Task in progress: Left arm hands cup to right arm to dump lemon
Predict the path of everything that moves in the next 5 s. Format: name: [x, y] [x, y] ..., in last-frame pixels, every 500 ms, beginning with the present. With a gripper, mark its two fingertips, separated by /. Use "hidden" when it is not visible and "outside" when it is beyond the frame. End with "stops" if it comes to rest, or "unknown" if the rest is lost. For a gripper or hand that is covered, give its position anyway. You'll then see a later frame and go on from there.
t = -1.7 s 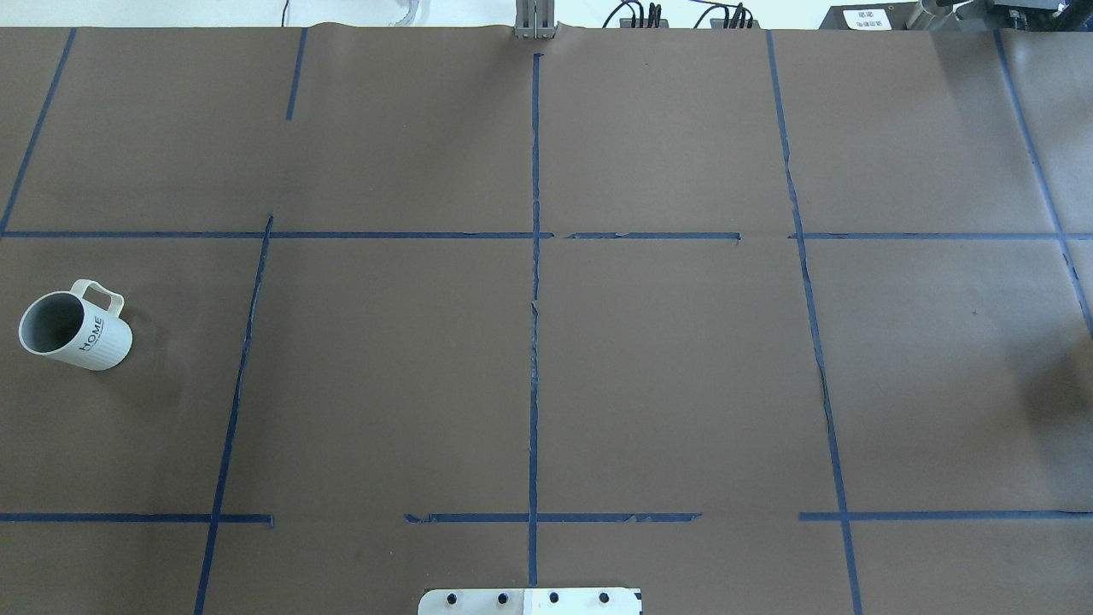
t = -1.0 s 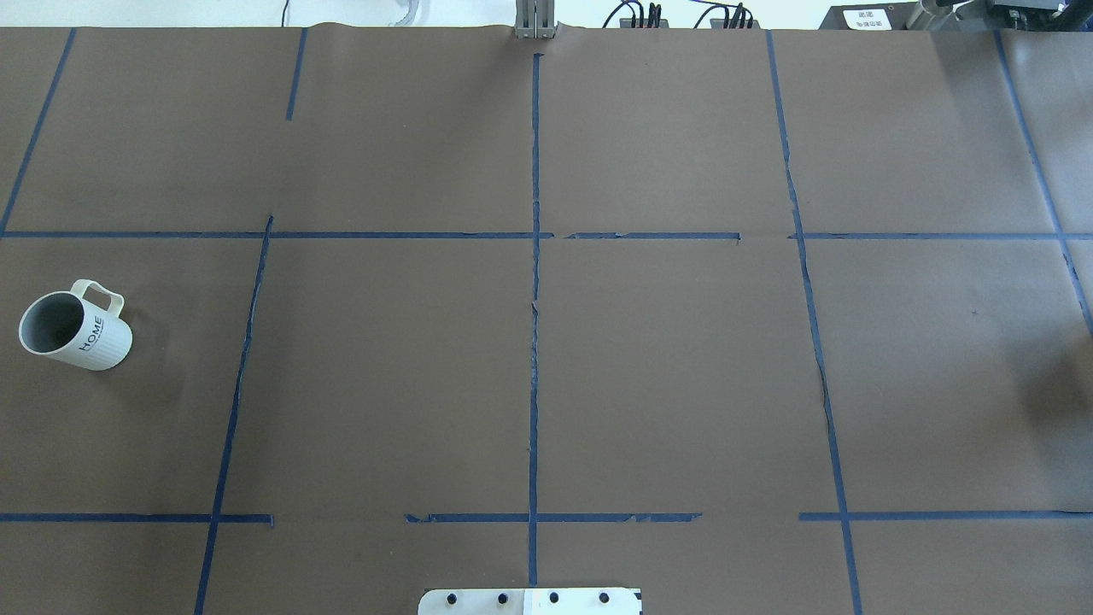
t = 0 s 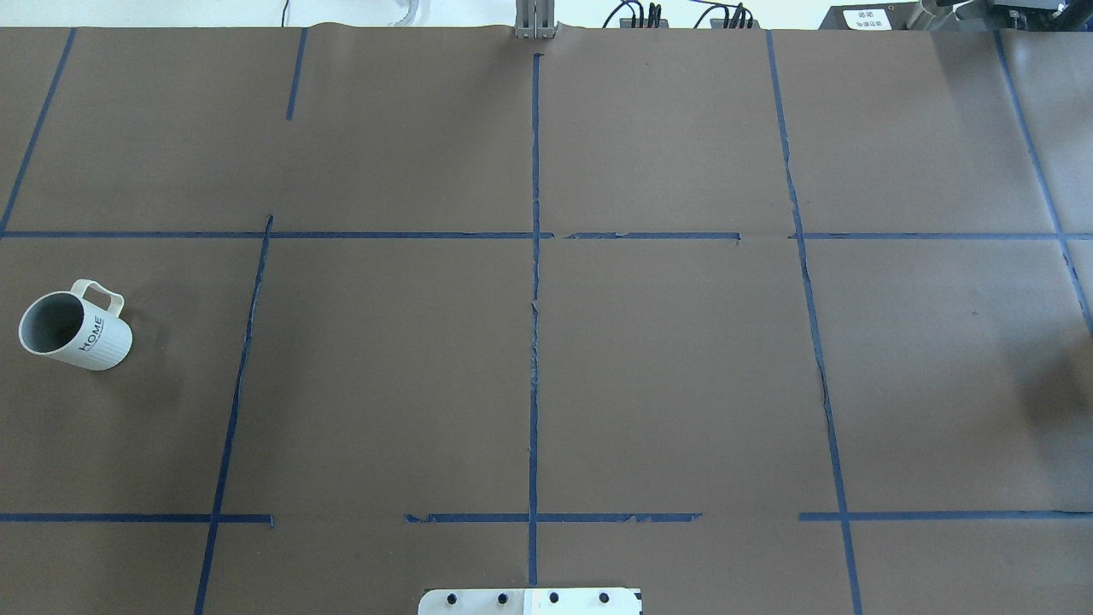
white mug: [77, 328] [77, 328] [77, 328] [77, 328] [77, 328] [80, 325] [87, 302] [154, 260] [226, 218] [324, 208] [400, 209]
robot's left gripper: outside outside outside/[15, 304] outside/[52, 318] [17, 318]/[46, 319] [33, 320]/[35, 320] [34, 299]/[37, 299] [81, 239]/[84, 238] [170, 202]/[173, 202] [281, 206]/[283, 204] [354, 203]/[357, 202]
robot's right gripper: outside outside outside outside outside outside outside [1076, 215]/outside [874, 168]/[913, 132] [711, 181]/[751, 137] [584, 226]/[625, 174]

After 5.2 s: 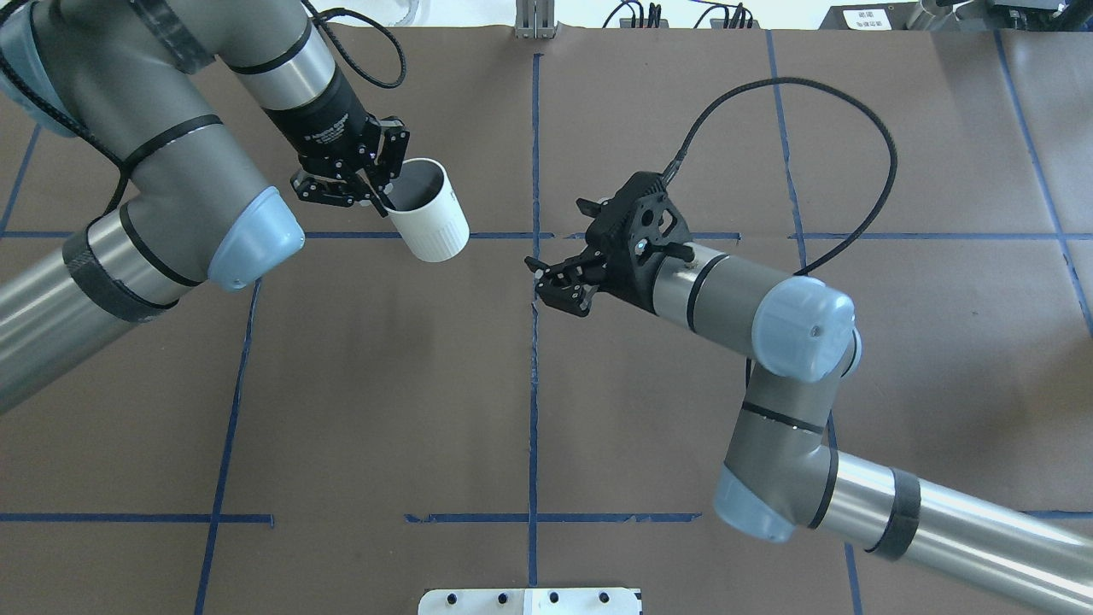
white mug: [427, 210] [475, 225] [506, 240] [516, 249] [521, 249] [524, 249] [526, 249] [526, 249] [538, 247] [646, 217] [787, 178]
robot's left gripper: [383, 210]/[385, 209] [436, 229]/[438, 227] [465, 248]/[467, 246] [476, 261]/[478, 260] [483, 266]/[485, 264] [487, 268]/[489, 266] [486, 278]/[493, 273] [420, 243]/[486, 192] [343, 243]/[412, 203] [256, 245]/[325, 235] [173, 242]/[240, 251]
robot's right gripper: [532, 257]/[578, 204] [494, 281]/[547, 231] [492, 282]/[546, 232] [493, 282]/[547, 232] [495, 283]/[549, 233] [496, 283]/[550, 234] [497, 282]/[549, 234] [500, 284]/[549, 239] [506, 281]/[556, 237] [580, 245]/[631, 211] [734, 203]/[789, 175]

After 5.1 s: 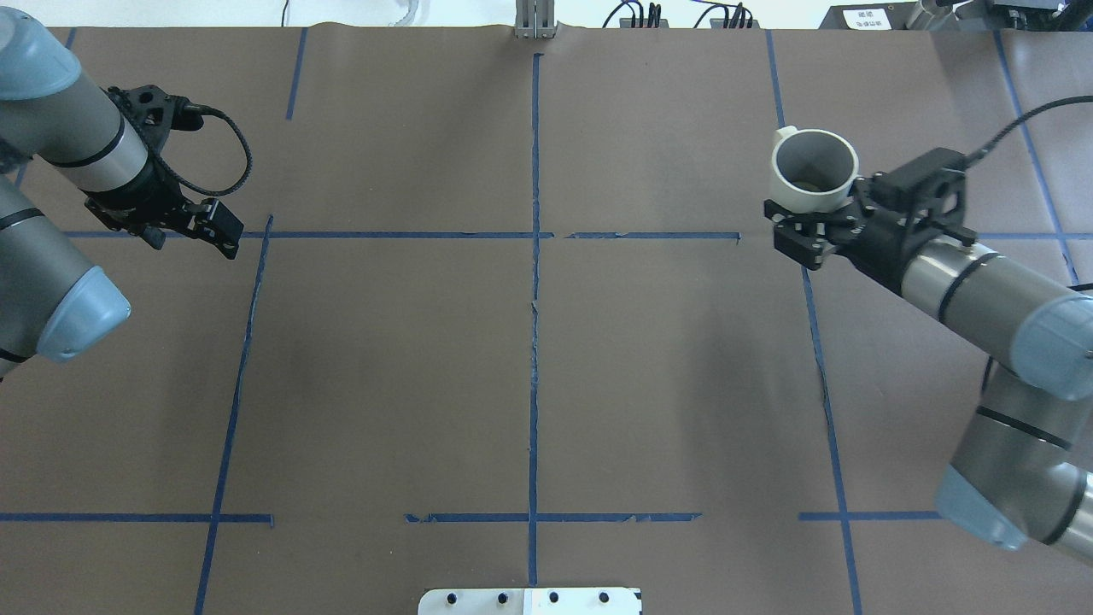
robot's left gripper: [165, 243]/[233, 252] [139, 240]/[209, 245] [144, 239]/[216, 238] [147, 239]/[220, 237] stops
robot's right gripper: [764, 205]/[819, 177] [928, 239]/[979, 218] outside outside outside outside outside outside outside outside outside

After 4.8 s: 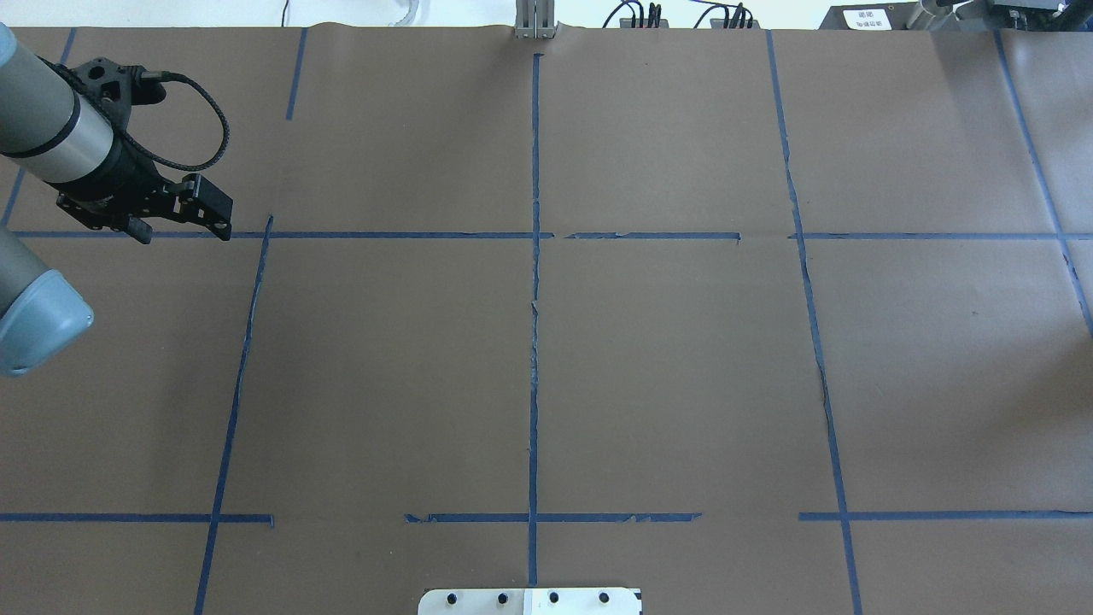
white mug: hidden hidden hidden hidden hidden hidden hidden [1060, 132] [899, 93] [733, 149] [580, 201]
robot's left gripper: [152, 236]/[226, 234] [152, 237]/[225, 234] [152, 239]/[226, 236] [153, 241]/[226, 238] [153, 241]/[226, 238] [154, 241]/[227, 238] [158, 239]/[232, 236] [209, 240]/[284, 240] [252, 234]/[326, 234] [298, 219]/[373, 203] [349, 201]/[424, 176]
robot's right gripper: outside outside outside outside outside outside outside [1040, 152]/[1084, 125] [845, 129]/[893, 101] [663, 168]/[717, 141] [555, 231]/[611, 202]

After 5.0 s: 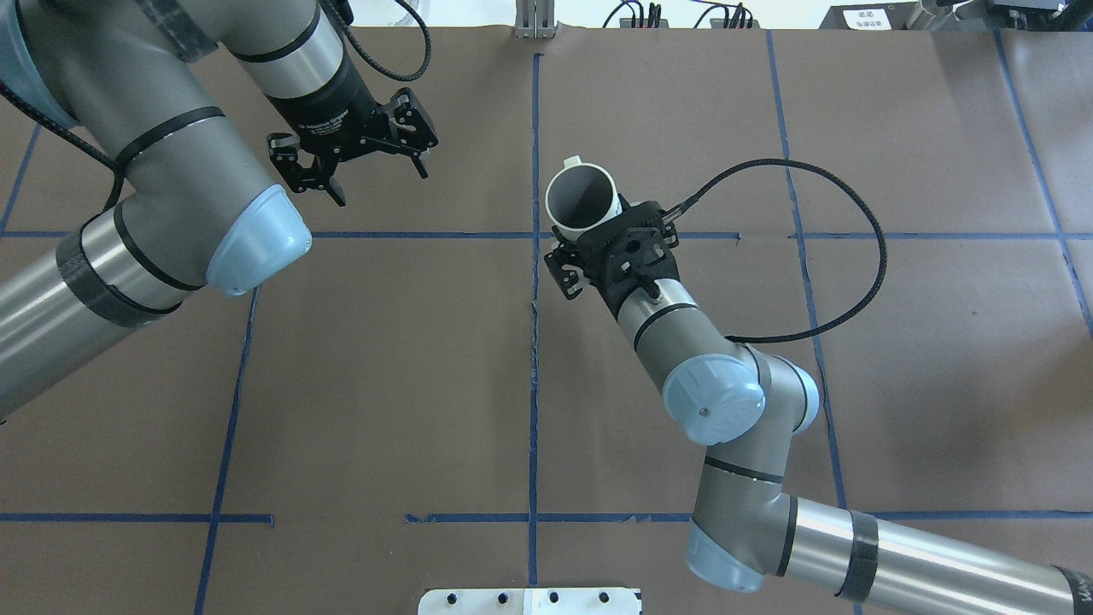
white mug: [582, 200] [554, 211] [525, 222] [514, 232] [506, 242] [504, 241] [506, 234] [508, 228] [455, 209] [360, 179] [266, 157]
robot's left gripper: [345, 201]/[419, 177] [390, 217]/[462, 191] [423, 239]/[489, 215] [440, 251]/[496, 230] [448, 256]/[495, 239] [464, 261]/[488, 253] [474, 260]/[477, 258] [478, 250]/[480, 249] [451, 198]/[453, 197] [363, 145]/[366, 144] [224, 156]/[227, 156]
robot's right gripper: [560, 227]/[616, 198] [517, 248]/[574, 219] [496, 249]/[555, 222] [488, 258]/[547, 232] [478, 265]/[538, 238] [478, 266]/[537, 238] [477, 271]/[542, 239] [480, 271]/[545, 240] [481, 271]/[546, 240] [477, 268]/[542, 236] [508, 245]/[568, 214]

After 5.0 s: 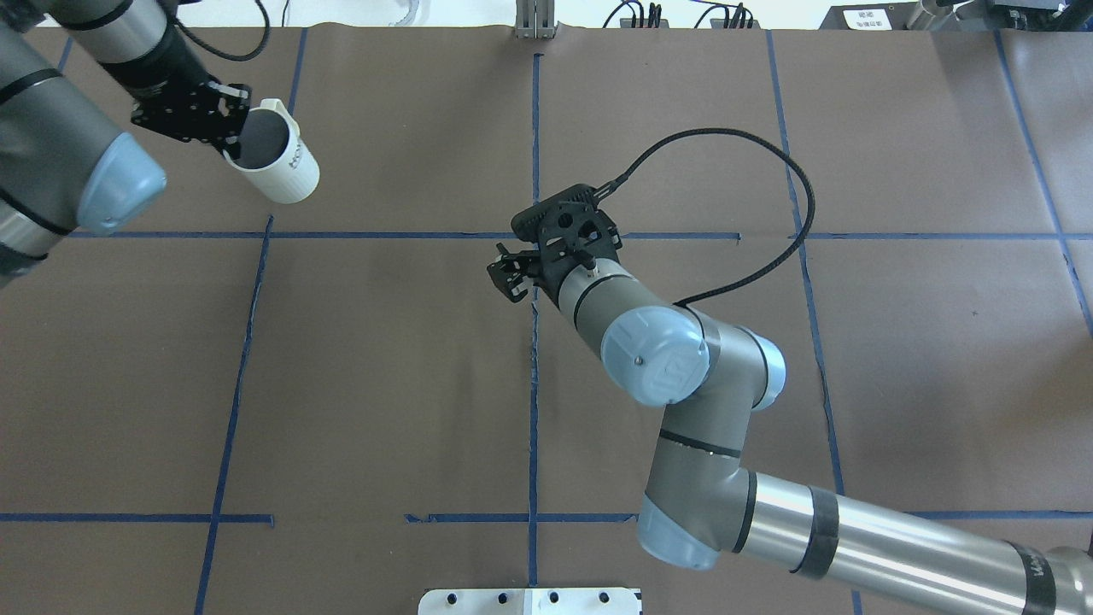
white mug: [273, 152] [187, 207] [101, 262] [66, 291] [79, 295] [85, 301] stops
robot's left gripper: [236, 153]/[239, 152] [114, 207]/[117, 207] [21, 276]/[24, 276] [16, 287]/[19, 287] [29, 291]/[32, 291] [41, 301]/[45, 301] [12, 295]/[50, 298] outside outside outside outside
robot's right gripper: [501, 248]/[562, 217] [603, 197]/[663, 171] [722, 175]/[782, 158] [865, 136]/[924, 122] [948, 159]/[1004, 141] [980, 177]/[1036, 157] [1020, 194]/[1075, 174] outside outside outside outside

